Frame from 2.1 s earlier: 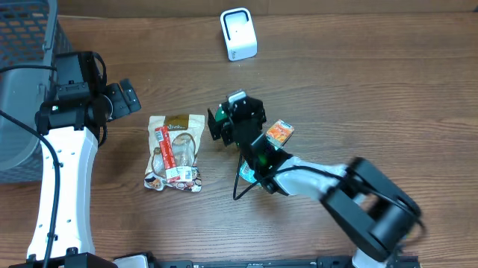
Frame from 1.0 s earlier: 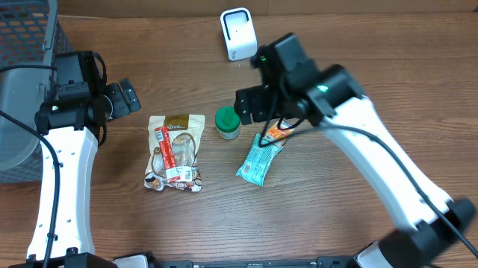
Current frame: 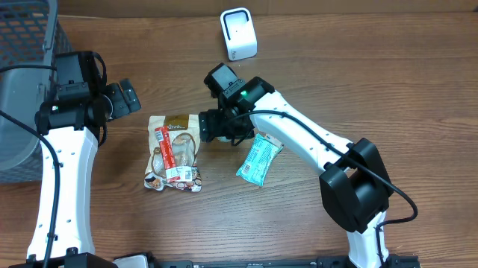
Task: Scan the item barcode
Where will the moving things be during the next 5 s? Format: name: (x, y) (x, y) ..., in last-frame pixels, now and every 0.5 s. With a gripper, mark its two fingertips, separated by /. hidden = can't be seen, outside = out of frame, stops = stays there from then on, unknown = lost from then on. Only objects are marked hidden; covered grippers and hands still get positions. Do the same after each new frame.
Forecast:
green-lidded jar: (224, 125) (224, 125) (224, 125) hidden (224, 125) (224, 125) hidden (214, 127) hidden (214, 127) hidden
robot's right gripper: (203, 136)/(232, 134) (225, 119)/(251, 119) (212, 119)/(239, 118) (201, 144)/(231, 138) (215, 117)/(248, 114) (201, 129)/(233, 125) (183, 153)/(213, 146) (206, 112)/(237, 112) (177, 159)/(208, 151) (205, 121)/(237, 120) (189, 134)/(221, 130)

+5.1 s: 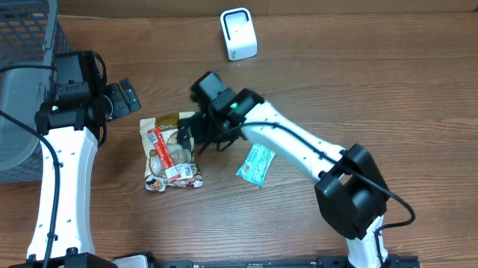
green-lidded jar: hidden (202, 127) (202, 127) hidden hidden (229, 126) (231, 125) (233, 124) stops
robot's right gripper: (179, 143)/(211, 136) (195, 149)/(226, 142) (196, 118)/(219, 92) (191, 137)/(206, 106) (201, 132)/(215, 115) (221, 123)/(245, 124) (219, 119)/(253, 117) (226, 115)/(261, 112) (303, 103)/(323, 114) (288, 131)/(298, 139) (283, 136)/(289, 141)

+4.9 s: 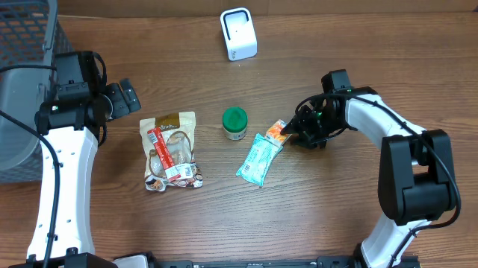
small orange packet: (279, 133) (280, 130) (281, 127) (285, 130) (287, 132) (287, 134) (293, 116) (299, 62) hidden hidden hidden
robot's right gripper: (282, 133)/(290, 141) (285, 140)/(285, 140) (285, 131)/(285, 131) (293, 137)/(293, 137) (295, 139)/(295, 139) (295, 142)/(295, 142) (299, 127)/(299, 127) (314, 70)/(314, 70) (282, 22)/(283, 22) (260, 26)/(260, 26) (252, 20)/(252, 20)

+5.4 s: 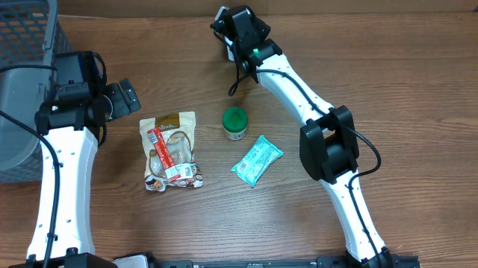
small orange packet: hidden hidden (338, 74) (350, 127) (358, 138) hidden (358, 138) (358, 138) (358, 138) hidden (358, 138)
robot's right gripper: (253, 28)/(253, 28) (275, 13)/(275, 13) (347, 72)/(347, 72) (357, 125)/(357, 125) (353, 126)/(374, 136) (285, 126)/(299, 133) (267, 151)/(278, 156) (267, 156)/(274, 160) (265, 152)/(274, 155) (266, 148)/(284, 146) (269, 155)/(281, 153)

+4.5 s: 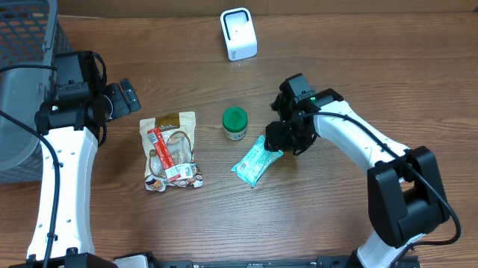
teal packet: (257, 161) (257, 161) (256, 161) (255, 162) (254, 165) (253, 163) (253, 147) (252, 132) (251, 125) (251, 102) (250, 53)
robot's right gripper: (266, 148)/(284, 146) (269, 155)/(281, 153) (270, 156)/(277, 155) (272, 158)/(272, 158) (270, 161)/(274, 161) (271, 163)/(272, 163) (271, 131)/(271, 131) (273, 124)/(273, 124) (273, 124)/(273, 124) (271, 105)/(271, 105) (277, 39)/(277, 39)

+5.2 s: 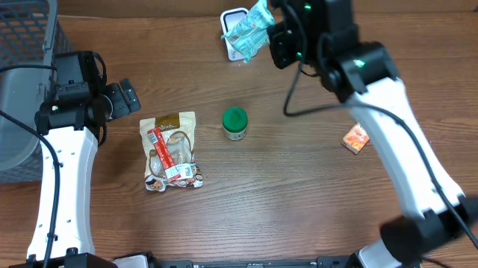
teal packet: (249, 31) (245, 19) (241, 7) (241, 6) (238, 18) (234, 24) hidden hidden (313, 98) (321, 133) (321, 133)
robot's right gripper: (271, 31)/(271, 31) (262, 12)/(262, 12) (252, 3)/(252, 3) (251, 9)/(251, 9) (245, 23)/(245, 23) (235, 34)/(235, 34) (237, 41)/(237, 41) (255, 22)/(255, 22) (329, 95)/(329, 95) (340, 114)/(366, 120) (281, 115)/(301, 120)

